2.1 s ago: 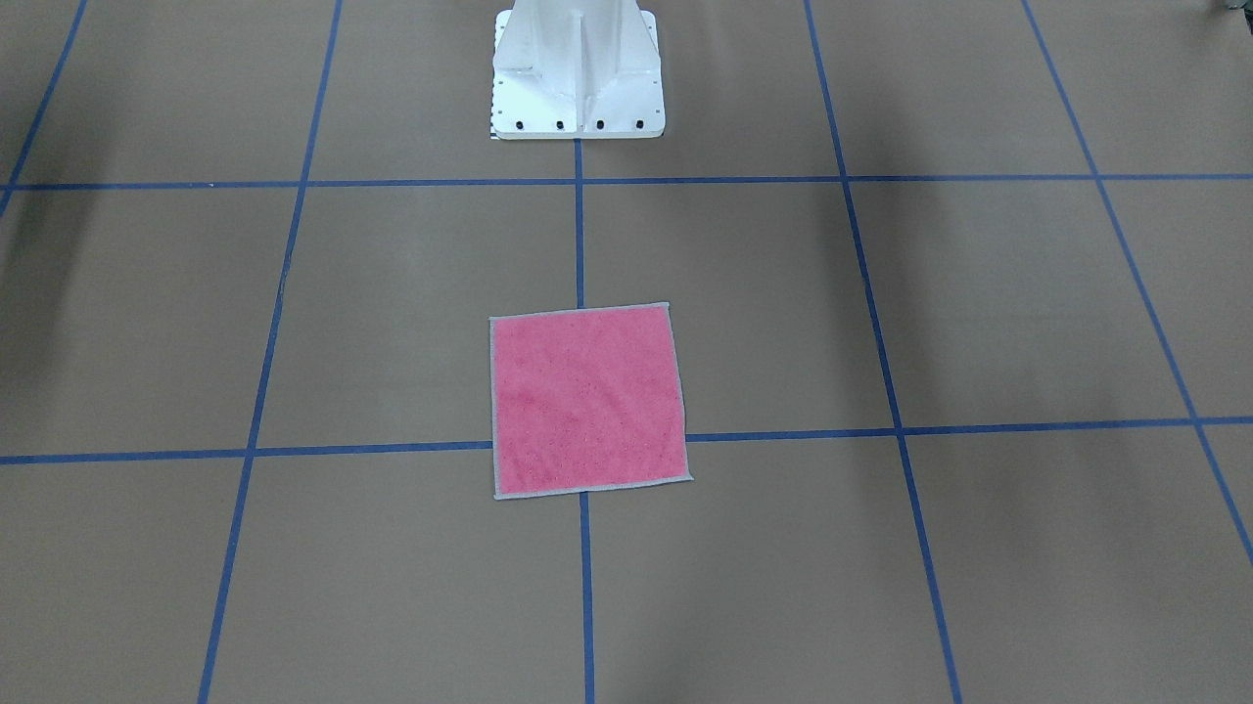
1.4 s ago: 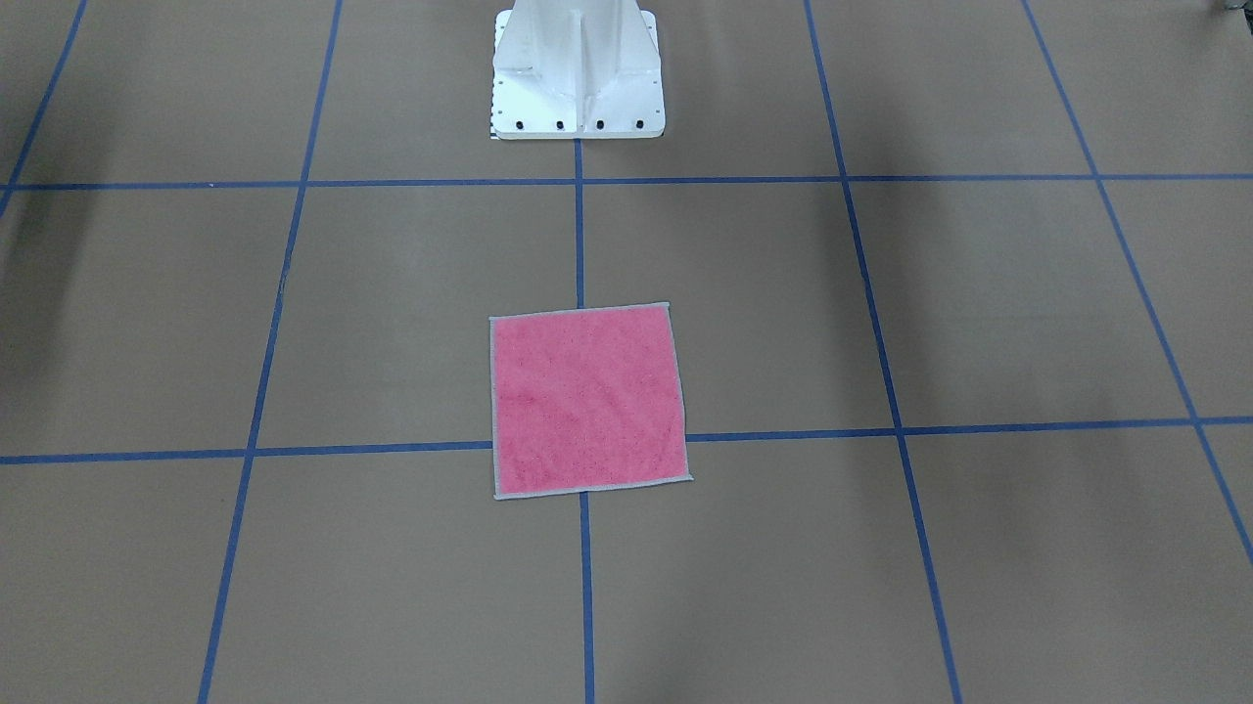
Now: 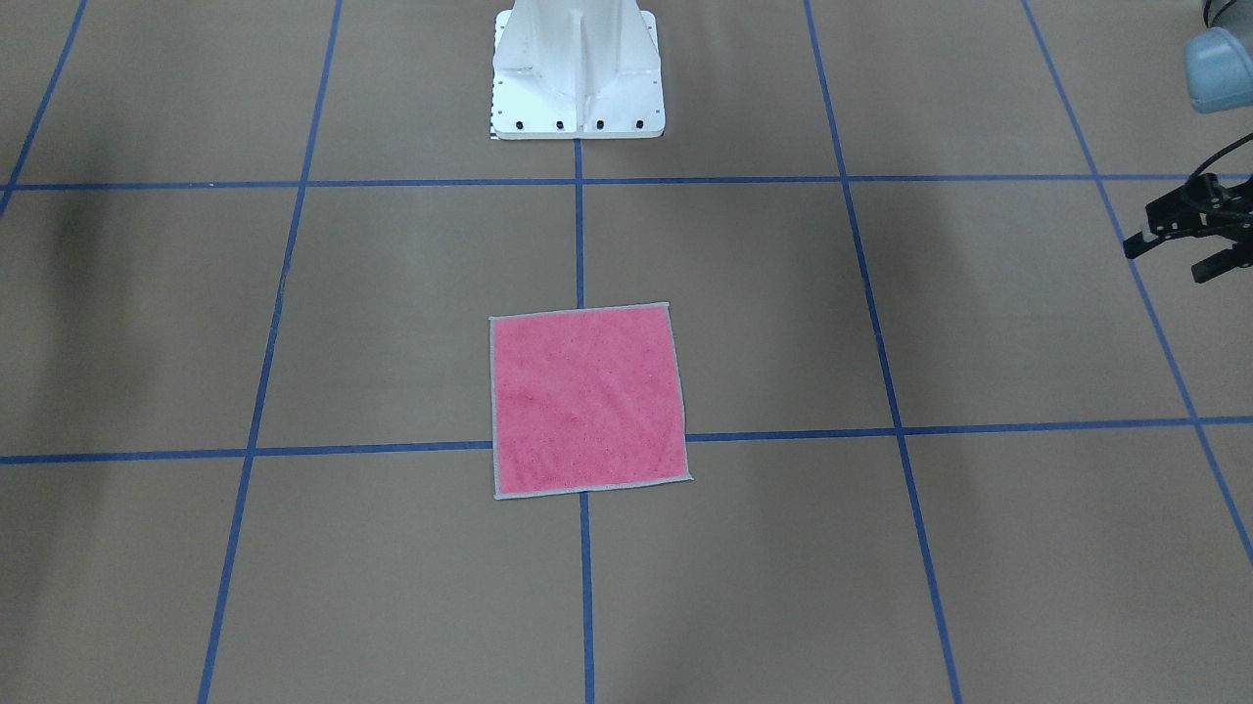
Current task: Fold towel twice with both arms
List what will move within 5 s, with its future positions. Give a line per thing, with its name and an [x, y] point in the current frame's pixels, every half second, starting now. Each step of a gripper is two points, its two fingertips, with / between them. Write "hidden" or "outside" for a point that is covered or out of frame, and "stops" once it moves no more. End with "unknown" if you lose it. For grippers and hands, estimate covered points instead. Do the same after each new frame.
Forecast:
robot's left gripper: [1192, 277]/[1129, 254] [1056, 278]/[996, 272] [891, 274]/[832, 278] [777, 268]/[719, 277] [719, 292]/[664, 304] [693, 310]/[640, 322] [678, 312]/[634, 322] [672, 311]/[635, 320] stops
robot's right gripper: outside [63, 308]/outside [205, 313]/[140, 298] [323, 309]/[264, 290] [378, 302]/[319, 284] stops

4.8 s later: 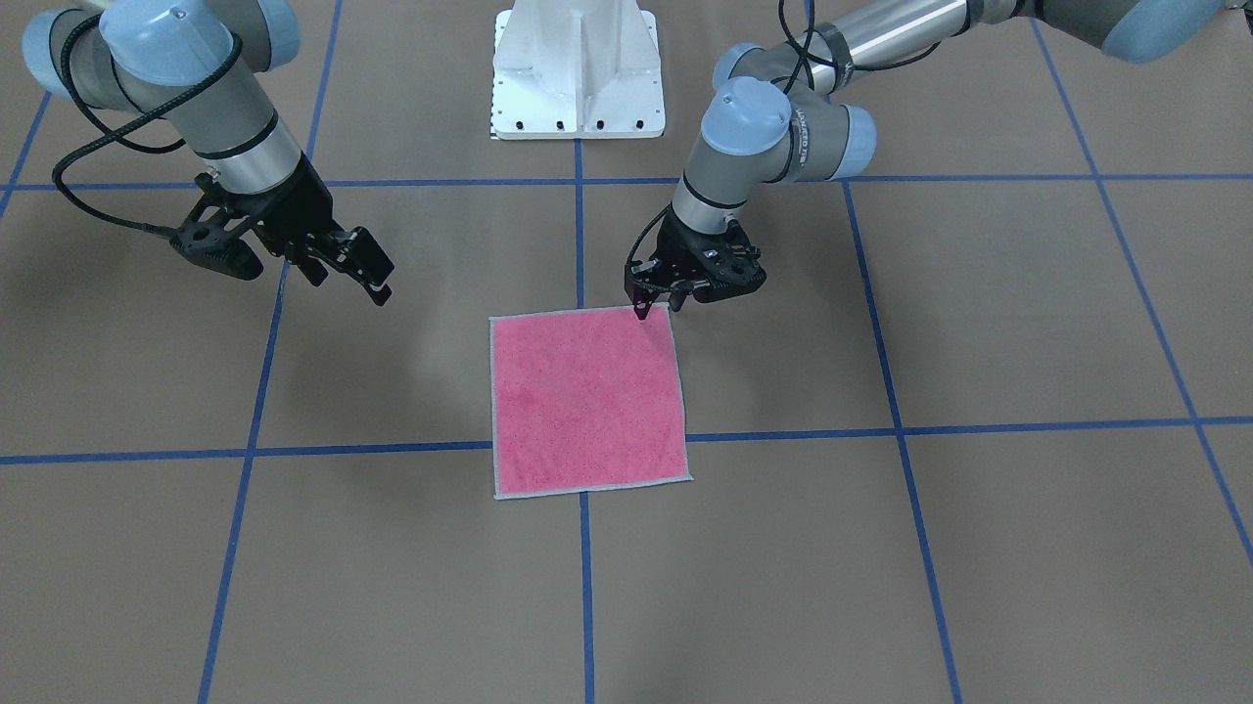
robot's right gripper: [384, 300]/[325, 282] [384, 300]/[325, 282] [384, 300]/[325, 282] [384, 300]/[325, 282] [384, 300]/[326, 282] [406, 299]/[347, 283] [470, 313]/[411, 297] [498, 321]/[440, 305] [510, 323]/[456, 307] [514, 329]/[473, 316] [516, 326]/[481, 315]

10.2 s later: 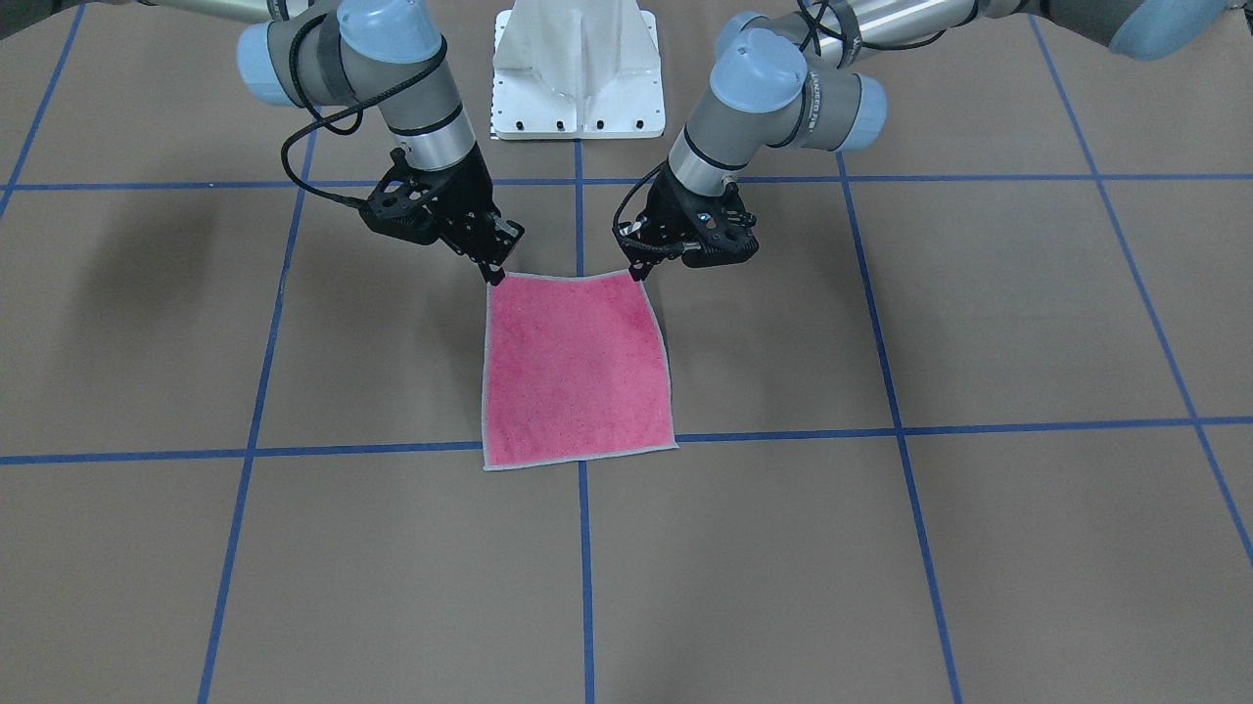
pink and grey towel: [576, 370] [576, 374] [575, 381] [574, 393] [574, 405] [575, 408] [576, 412] [576, 415] [578, 422] stops
robot's left gripper: [632, 278]/[632, 278] [648, 298]/[648, 298] [662, 323]/[661, 323] [648, 361]/[648, 361] [654, 382]/[653, 382] [658, 392]/[657, 392] [654, 411]/[653, 411] [664, 421]/[664, 421] [679, 423]/[657, 429] [698, 410]/[636, 424] [694, 397]/[631, 407]
robot's right gripper: [497, 281]/[496, 281] [496, 289]/[495, 289] [491, 304]/[489, 304] [485, 334]/[483, 334] [488, 383]/[487, 383] [492, 409]/[490, 408] [490, 412]/[489, 412] [499, 422]/[497, 422] [490, 444]/[472, 439] [487, 451]/[424, 437] [433, 446]/[362, 441]

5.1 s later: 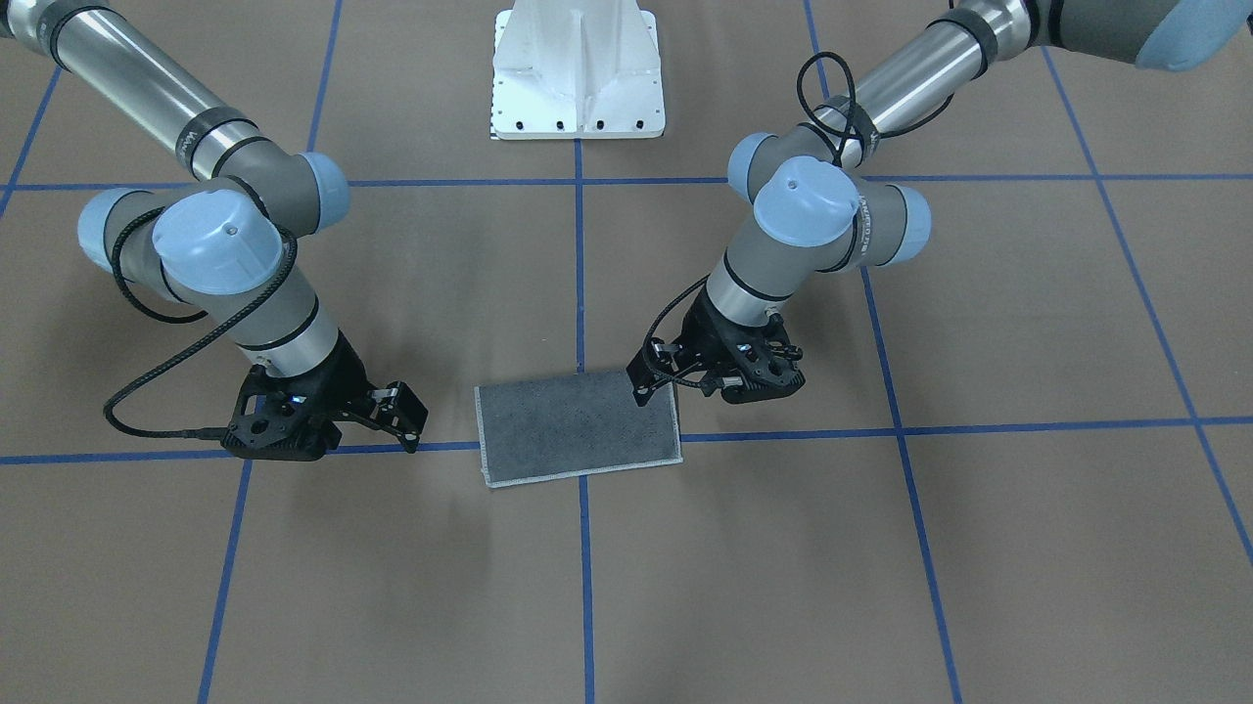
pink and grey towel: [580, 426] [580, 426] [580, 426] [580, 426] [580, 426] [580, 426] [580, 426] [580, 425] [595, 414] [636, 389] [663, 374]
robot's left gripper: [697, 395]/[636, 403] [696, 380]/[648, 390] [684, 379]/[647, 396] [675, 374]/[642, 392] [668, 371]/[640, 386] [664, 372]/[644, 383] [661, 374]/[647, 381] [659, 375]/[653, 378] [660, 363]/[659, 363] [707, 335]/[707, 335] [752, 320]/[751, 320]
robot's right gripper: [415, 446]/[344, 443] [357, 447]/[283, 451] [339, 446]/[263, 452] stops

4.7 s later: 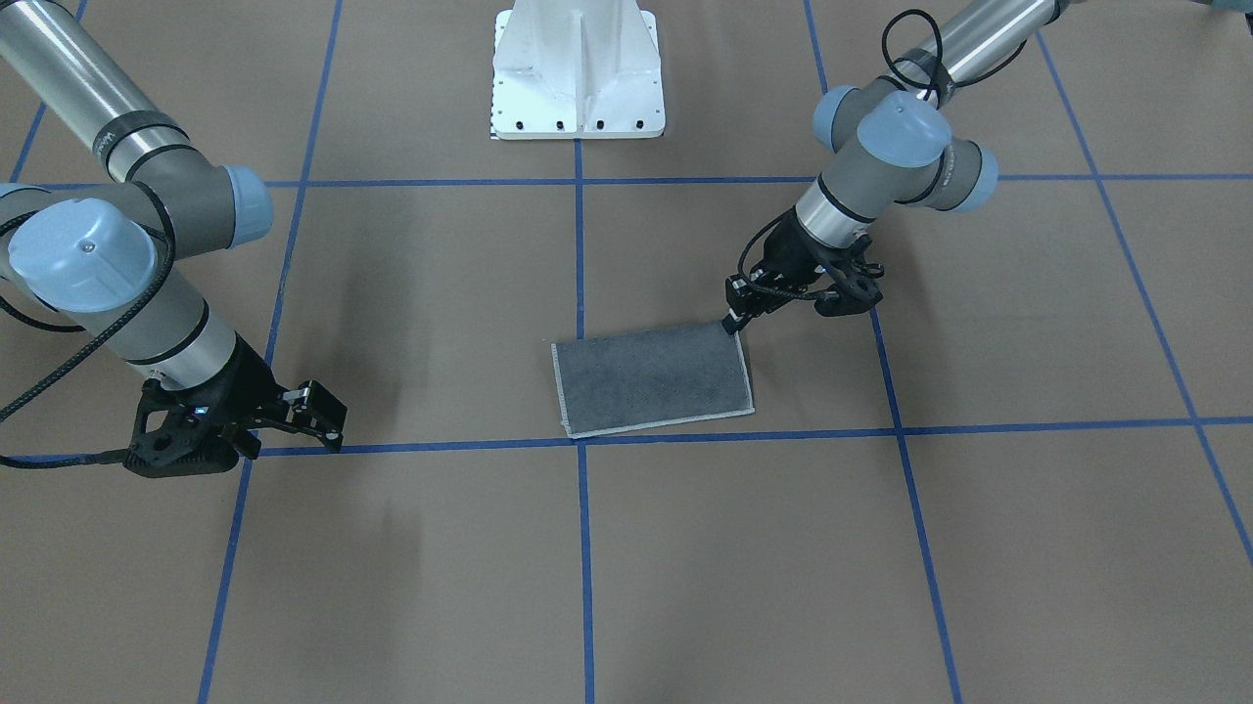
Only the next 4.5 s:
pink and grey towel: [652, 379] [670, 371] [687, 362] [659, 365] [644, 371] [632, 375] stops
robot's left gripper: [725, 331]/[725, 331] [762, 317]/[762, 317] [737, 320]/[737, 320] [673, 328]/[672, 328] [616, 334]/[615, 334] [586, 347]/[585, 347] [586, 344]/[561, 344] [637, 330]/[568, 331] [776, 283]/[703, 276] [982, 276]/[903, 259]
robot's right gripper: [338, 445]/[263, 452] [337, 445]/[263, 451] [337, 444]/[262, 451] [331, 445]/[256, 450] [319, 446]/[243, 453] [318, 446]/[242, 453] [315, 446]/[240, 453] [285, 447]/[209, 453] [109, 442]/[24, 456] outside

